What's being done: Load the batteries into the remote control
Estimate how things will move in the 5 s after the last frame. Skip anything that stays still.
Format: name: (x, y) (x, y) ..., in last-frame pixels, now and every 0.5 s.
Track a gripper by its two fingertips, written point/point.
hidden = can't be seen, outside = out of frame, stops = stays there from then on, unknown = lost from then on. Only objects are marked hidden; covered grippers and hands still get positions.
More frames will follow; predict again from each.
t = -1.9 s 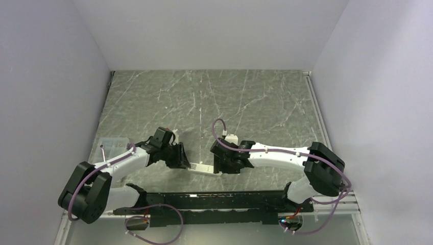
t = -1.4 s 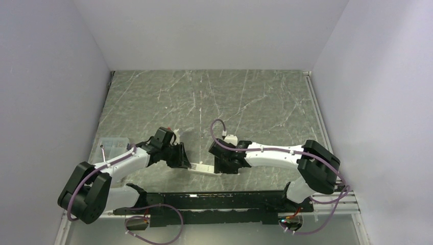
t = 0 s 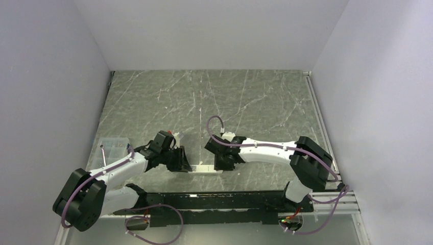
robot's left gripper: (188, 170)/(191, 169) (188, 171)/(191, 170) (188, 171)/(192, 170) (188, 171)/(192, 170) (188, 171)/(192, 170) (186, 170)/(192, 169) (186, 170)/(192, 169) (184, 170)/(193, 168) (182, 162)/(195, 159) (176, 149)/(192, 148) (168, 135)/(187, 135)
robot's right gripper: (217, 168)/(223, 169) (218, 169)/(223, 170) (216, 169)/(223, 169) (216, 169)/(223, 169) (216, 165)/(225, 165) (217, 160)/(228, 159) (214, 163)/(224, 162) (213, 165)/(224, 164) (214, 156)/(228, 154) (219, 144)/(235, 141) (225, 134)/(245, 128)

